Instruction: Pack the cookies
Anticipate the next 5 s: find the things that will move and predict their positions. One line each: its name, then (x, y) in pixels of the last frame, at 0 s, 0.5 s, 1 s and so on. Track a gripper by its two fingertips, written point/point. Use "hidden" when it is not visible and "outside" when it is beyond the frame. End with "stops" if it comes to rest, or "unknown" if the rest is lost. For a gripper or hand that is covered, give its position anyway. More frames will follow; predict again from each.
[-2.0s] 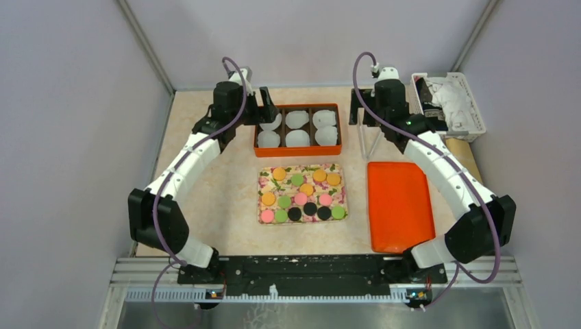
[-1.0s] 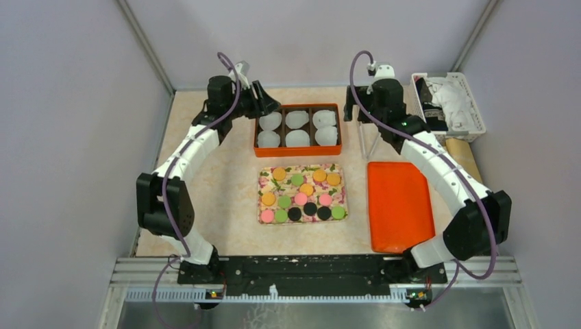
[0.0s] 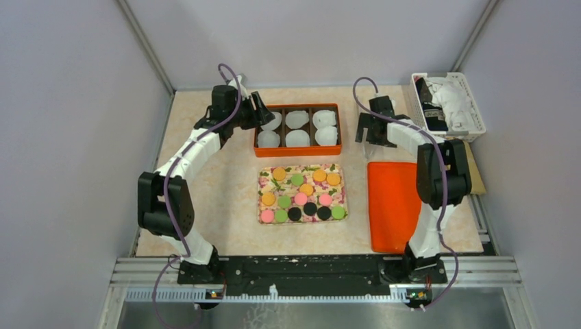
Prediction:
metal tongs: (369, 129) (369, 129) (369, 129) (369, 129) (367, 129) (365, 122) (367, 112) (366, 114) (353, 131) (319, 177) (304, 185)
robot's left gripper: (261, 120)/(274, 116) (261, 121)/(274, 118) (262, 123)/(275, 119) (262, 125)/(275, 122) (263, 128)/(276, 124) (263, 128)/(276, 124) (264, 128)/(276, 124) (263, 127)/(276, 123) (257, 127)/(270, 123) (245, 129)/(261, 125) (240, 135)/(257, 132)
robot's right gripper: (361, 141)/(385, 145) (356, 133)/(380, 136) (357, 135)/(381, 138) (359, 132)/(377, 135) (361, 134)/(372, 135) (361, 123)/(370, 125) (362, 116)/(375, 118) (363, 119)/(375, 120) (349, 133)/(362, 130) (318, 182)/(329, 175) (303, 194)/(313, 187)

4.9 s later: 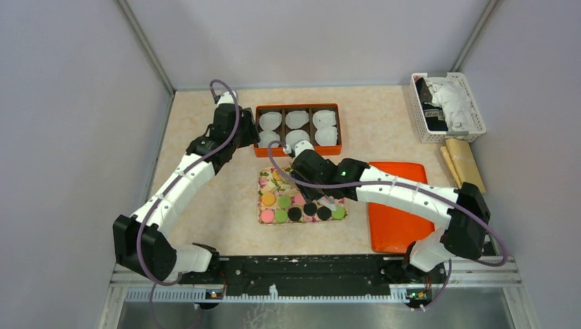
metal tongs: (305, 185) (301, 189) (300, 194) (294, 181) (290, 162) (285, 134) (281, 128) (280, 129) (280, 129) (280, 129) (285, 135)
robot's left gripper: (240, 136)/(257, 132) (238, 136)/(256, 133) (238, 136)/(256, 133) (238, 136)/(256, 132) (230, 123)/(248, 117) (226, 125)/(244, 118) (226, 129)/(245, 122) (227, 130)/(245, 123) (227, 131)/(245, 124) (226, 131)/(245, 124) (211, 131)/(230, 121)
robot's right gripper: (305, 193)/(315, 186) (299, 196)/(309, 189) (299, 199)/(308, 193) (298, 193)/(307, 187) (294, 171)/(303, 164) (285, 138)/(294, 133) (280, 132)/(288, 127) (279, 136)/(288, 131) (279, 135)/(287, 129) (277, 133)/(287, 127) (282, 139)/(291, 134)

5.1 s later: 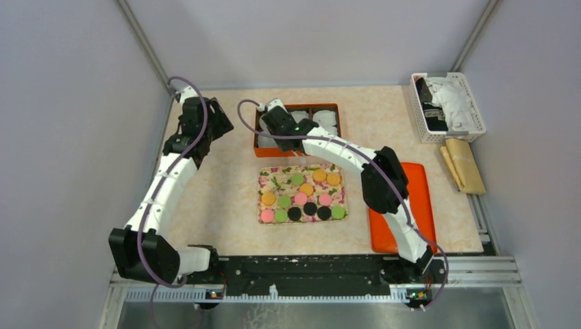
metal tongs: (286, 136) (303, 162) (309, 189) (304, 207) (298, 209) (295, 208) (292, 189) (291, 158) (284, 158) stops
orange cookie: (269, 198) (269, 198) (269, 198) (269, 198) (269, 197) (268, 193) (268, 172) (270, 138) hidden hidden hidden
robot's right gripper: (286, 143)/(295, 138) (293, 158)/(302, 152) (301, 196)/(309, 188) (297, 214)/(305, 206) (296, 217)/(303, 208) (294, 213)/(301, 205) (289, 193)/(297, 186) (288, 160)/(296, 154) (281, 161)/(289, 155) stops

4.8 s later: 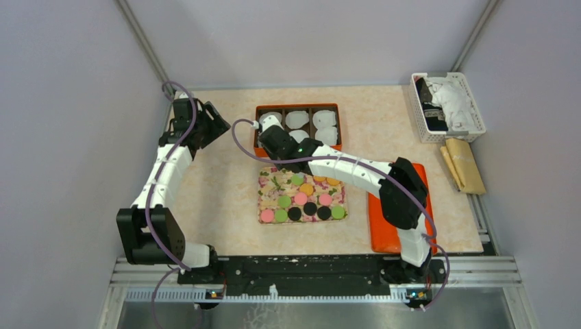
metal tongs: (284, 156) (284, 156) (289, 155) (308, 182) (317, 199) (316, 198) (312, 186) (308, 152) (305, 138) (303, 135) (302, 134)
green cookie: (297, 180) (297, 180) (297, 180) (297, 180) (297, 180) (296, 176) (293, 164) (292, 130) hidden hidden hidden
robot's right gripper: (280, 158)/(288, 152) (278, 157)/(288, 151) (284, 157)/(292, 151) (306, 180)/(315, 174) (314, 201)/(324, 195) (314, 204)/(324, 199) (308, 189)/(318, 184) (306, 153)/(316, 149) (305, 143)/(313, 139) (301, 137)/(310, 133) (299, 136)/(310, 131)

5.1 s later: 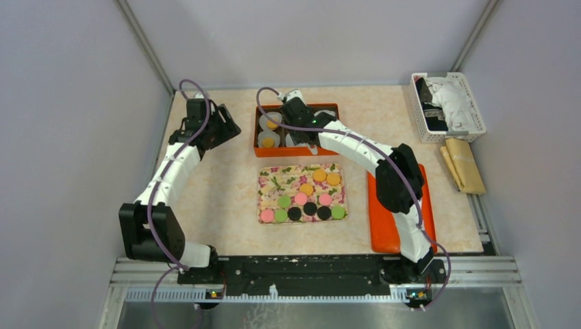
metal tongs: (302, 134) (306, 134) (316, 164) (328, 188) (329, 195) (330, 197) (323, 185) (310, 160) (307, 153) stops
orange cookie: (320, 175) (320, 175) hidden hidden hidden hidden (308, 163) (295, 139) hidden hidden hidden
robot's right gripper: (299, 136)/(310, 131) (304, 135)/(314, 131) (306, 166)/(317, 159) (328, 194)/(340, 189) (330, 199)/(342, 194) (328, 199)/(339, 195) (322, 190)/(332, 186) (308, 164)/(318, 159) (310, 153)/(320, 148) (305, 155)/(314, 151) (305, 155)/(314, 150)

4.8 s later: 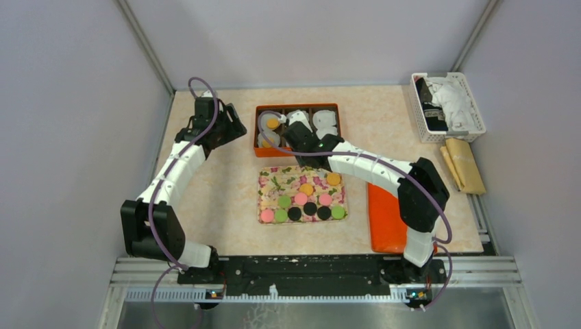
metal tongs: (306, 155) (305, 154) (311, 156) (329, 182) (346, 203) (345, 205) (342, 204) (338, 199) (328, 171) (326, 146) (325, 135)
orange cookie: (333, 179) (333, 179) (333, 179) hidden (333, 179) (331, 179) hidden hidden (316, 149) hidden hidden
robot's right gripper: (305, 156)/(314, 151) (303, 154)/(314, 148) (305, 154)/(315, 149) (325, 190)/(335, 184) (344, 208)/(356, 203) (340, 207)/(352, 203) (335, 203)/(346, 199) (336, 205)/(346, 202) (323, 177)/(334, 173) (325, 144)/(335, 142) (325, 135)/(335, 132)

